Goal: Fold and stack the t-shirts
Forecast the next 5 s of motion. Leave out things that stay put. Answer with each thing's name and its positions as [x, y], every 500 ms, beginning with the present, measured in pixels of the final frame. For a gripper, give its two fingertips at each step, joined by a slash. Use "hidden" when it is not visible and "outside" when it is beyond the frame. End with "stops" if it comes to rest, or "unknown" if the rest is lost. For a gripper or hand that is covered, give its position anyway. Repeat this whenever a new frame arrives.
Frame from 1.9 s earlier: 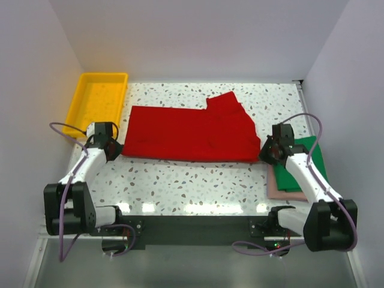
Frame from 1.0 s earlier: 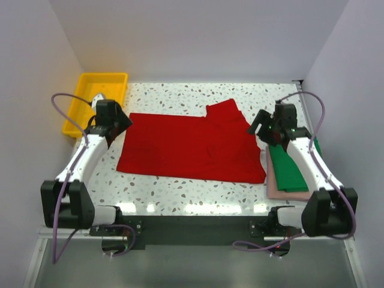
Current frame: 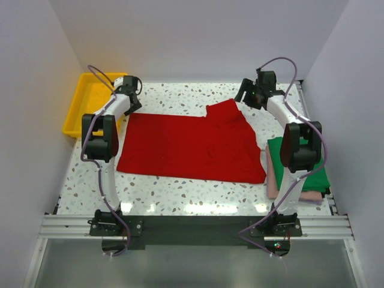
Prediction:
red t-shirt: [194, 145] [194, 145] [194, 145] [194, 145] [194, 145] [195, 144] [195, 143] [194, 144] [193, 147] [194, 152] [194, 154]
robot's left gripper: [129, 113]/[135, 109] [132, 115]/[134, 114] [133, 114]/[133, 114] [134, 113]/[134, 113] [135, 113]/[135, 113] [136, 113]/[136, 113] [135, 115]/[135, 115] [134, 111]/[134, 111] [132, 115]/[132, 115] [130, 126]/[130, 126] [128, 133]/[128, 133]
robot's right gripper: [236, 100]/[248, 104] [232, 104]/[244, 108] [229, 100]/[241, 104] [227, 102]/[234, 104] [232, 103]/[232, 103] [238, 95]/[238, 95] [239, 97]/[239, 97] [243, 102]/[243, 102] [248, 118]/[248, 118] [248, 136]/[248, 136] [248, 146]/[248, 146]

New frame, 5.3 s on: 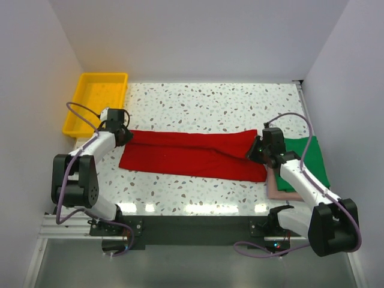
robot's left gripper: [127, 140]/[129, 138] [127, 134]/[132, 130] [138, 139]/[142, 136] [146, 139]/[151, 136] [147, 138]/[152, 135] [149, 137]/[154, 134] [152, 144]/[158, 141] [149, 154]/[156, 152] [158, 163]/[164, 161] [190, 182]/[196, 180] [194, 173]/[201, 172]
robot's right gripper: [246, 155]/[248, 155] [240, 147]/[251, 151] [226, 138]/[237, 140] [219, 145]/[224, 145] [212, 154]/[215, 154] [207, 156]/[214, 156] [227, 149]/[236, 151] [229, 157]/[239, 159] [217, 129]/[227, 130] [199, 111]/[213, 107] [198, 106]/[214, 99]

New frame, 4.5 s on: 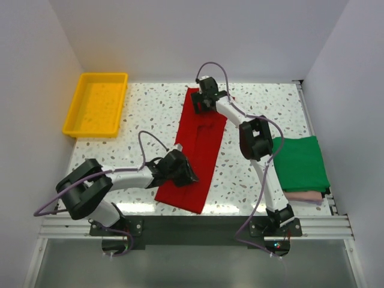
robot's left gripper: [192, 182]/[198, 180] [193, 172]/[200, 170] [167, 174]/[174, 173] [159, 185]/[165, 183] [167, 184]/[167, 184] [172, 189]/[172, 189] [173, 189]/[173, 189] [172, 192]/[172, 192] [172, 195]/[177, 194] [169, 166]/[178, 164] [174, 150]/[181, 149]
robot's right gripper: [199, 111]/[213, 106] [198, 106]/[214, 99] [203, 129]/[222, 128] [199, 196]/[216, 192] [206, 199]/[209, 199] [221, 193]/[227, 193] [206, 204]/[216, 203] [222, 205]/[223, 205] [219, 205]/[229, 205] [223, 198]/[233, 198] [221, 185]/[232, 185]

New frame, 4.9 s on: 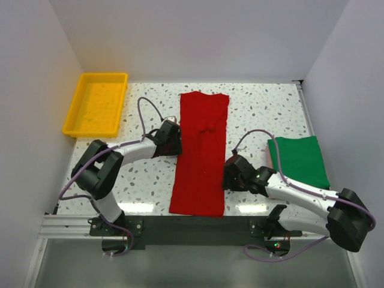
red t-shirt: [201, 154] [201, 154] [201, 154] [201, 154] [201, 154] [201, 154] [201, 154] [201, 154] [202, 156] [203, 153] [203, 145]
robot's left gripper: [172, 152]/[181, 151] [176, 148]/[176, 148] [171, 150]/[177, 149] [161, 183]/[167, 182] [161, 199]/[167, 197] [162, 207]/[168, 205] [166, 211]/[173, 210] [171, 212]/[174, 211] [175, 216]/[175, 216] [186, 207]/[186, 207] [188, 176]/[188, 176]
robot's right gripper: [222, 185]/[233, 186] [222, 188]/[233, 188] [221, 189]/[232, 190] [222, 207]/[231, 207] [221, 212]/[228, 214] [219, 212]/[224, 214] [219, 213]/[223, 214] [218, 213]/[221, 214] [222, 216]/[223, 216] [225, 212]/[225, 212] [218, 174]/[218, 174]

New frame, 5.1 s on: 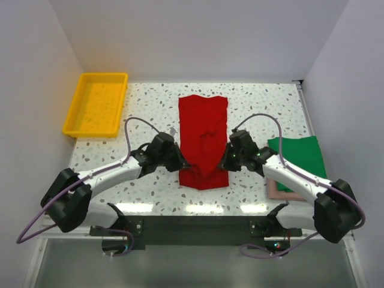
red t-shirt: [203, 142] [203, 138] [203, 134] [203, 133] [203, 133] [203, 133] [203, 132] [204, 132] [204, 131] [202, 138] [200, 151]
robot's left gripper: [189, 166]/[189, 166] [189, 143]/[189, 143] [187, 137]/[187, 137] [186, 135]/[186, 135] [180, 129]/[185, 127] [192, 138]/[192, 138] [189, 135]/[189, 135] [191, 132]/[191, 131] [193, 128]/[194, 127] [186, 136]/[186, 136] [178, 147]/[179, 147]
robot's right gripper: [218, 167]/[219, 167] [221, 147]/[221, 147] [222, 142]/[222, 142] [222, 138]/[222, 139] [224, 126]/[231, 132] [206, 135]/[212, 137] [208, 133]/[212, 135] [211, 128]/[217, 130] [202, 132]/[209, 133] [198, 136]/[205, 136] [196, 153]/[205, 153]

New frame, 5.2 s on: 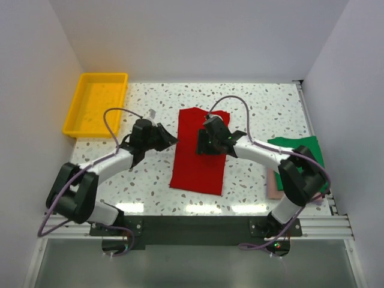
red t-shirt: [200, 151] [200, 151] [200, 151] [200, 151] [201, 153] [202, 156] [203, 149] [202, 137] [202, 130] stops
robot's left gripper: [176, 142]/[178, 141] [164, 174]/[169, 172] [164, 184]/[171, 183] [169, 184]/[174, 183] [175, 187]/[175, 187] [178, 189]/[178, 189] [185, 170]/[185, 170] [185, 127]/[185, 127] [181, 112]/[187, 108] [176, 110]/[182, 106] [180, 124]/[185, 122]
robot's right gripper: [196, 151]/[207, 151] [220, 188]/[229, 190] [221, 194]/[227, 196] [216, 192]/[222, 195] [220, 194]/[220, 194] [225, 196]/[225, 196] [225, 177]/[225, 177] [226, 134]/[226, 134] [219, 113]/[231, 120] [222, 117]/[235, 124] [217, 123]/[230, 128]

